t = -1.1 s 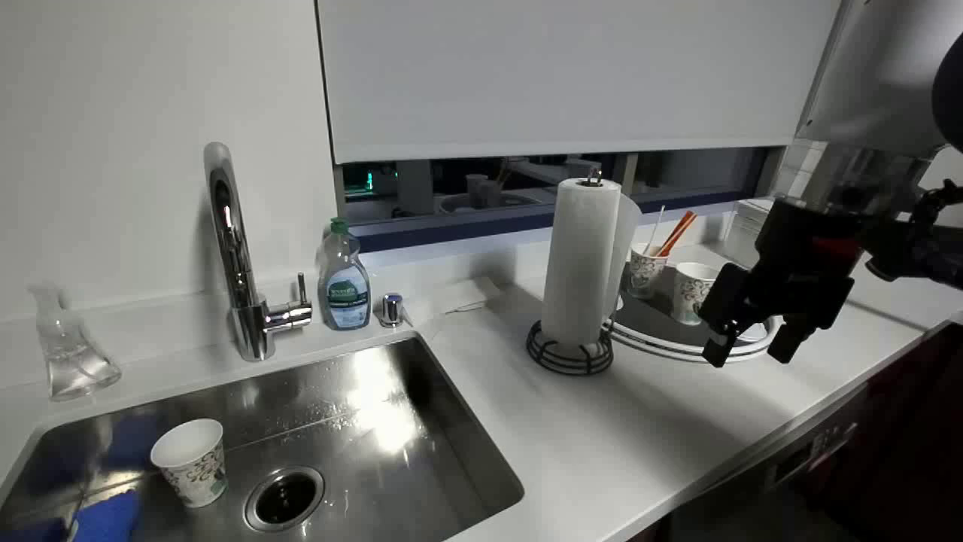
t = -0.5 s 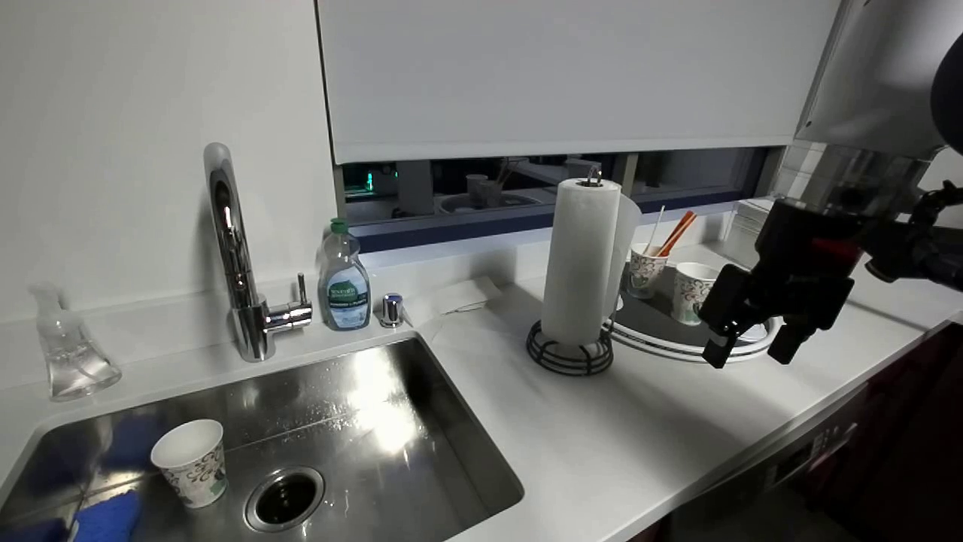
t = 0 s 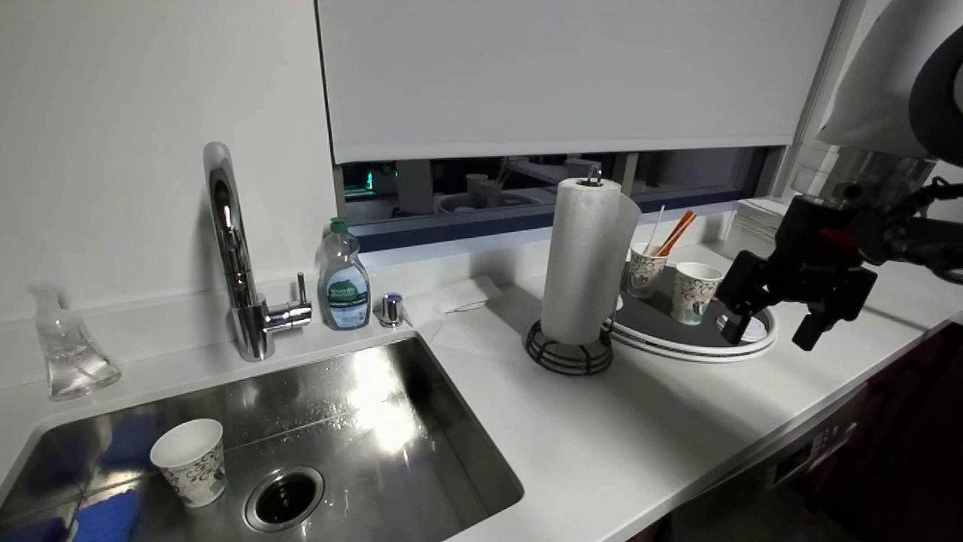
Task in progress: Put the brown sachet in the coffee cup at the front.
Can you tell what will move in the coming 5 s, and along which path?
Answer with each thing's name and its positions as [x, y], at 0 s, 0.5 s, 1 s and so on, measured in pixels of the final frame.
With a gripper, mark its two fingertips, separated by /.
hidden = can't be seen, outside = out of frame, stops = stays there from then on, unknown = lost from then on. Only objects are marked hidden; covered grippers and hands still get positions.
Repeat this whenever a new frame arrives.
gripper: [795, 345]/[730, 341] [851, 341]/[778, 322] [855, 328]/[785, 307] [886, 279]/[821, 271] [892, 263]/[828, 259] [862, 252]/[805, 249] [767, 260]/[728, 260] [756, 260]/[720, 264] [748, 283]/[713, 290] [742, 286]/[708, 293] [728, 284]/[698, 292]

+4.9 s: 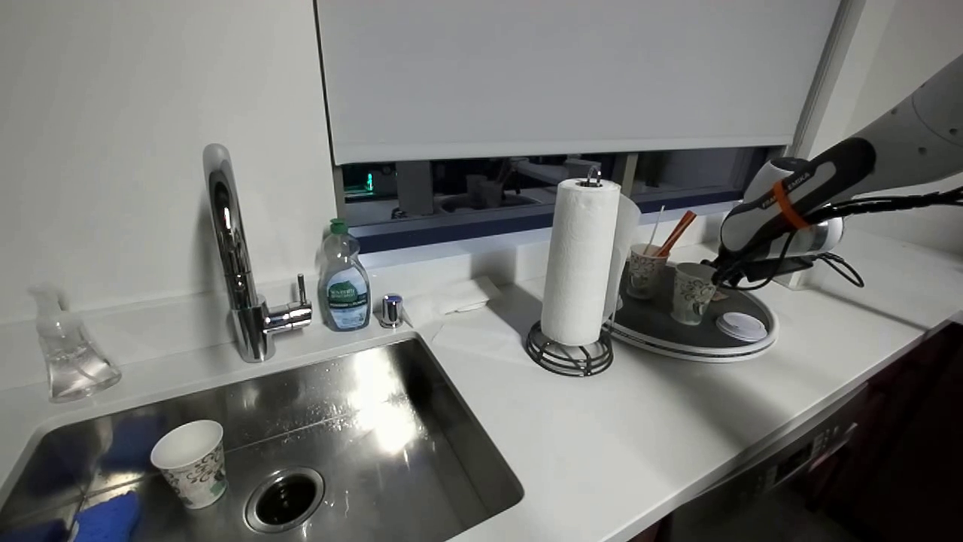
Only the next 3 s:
brown sachet: [715, 297] hidden hidden hidden [703, 265] [713, 257] [724, 248]
gripper: [729, 284]/[699, 292] [729, 286]/[700, 294] [717, 291]/[702, 296] [708, 293]/[707, 293] [706, 276]/[704, 277] [700, 251]/[698, 251] [731, 251]/[729, 250]

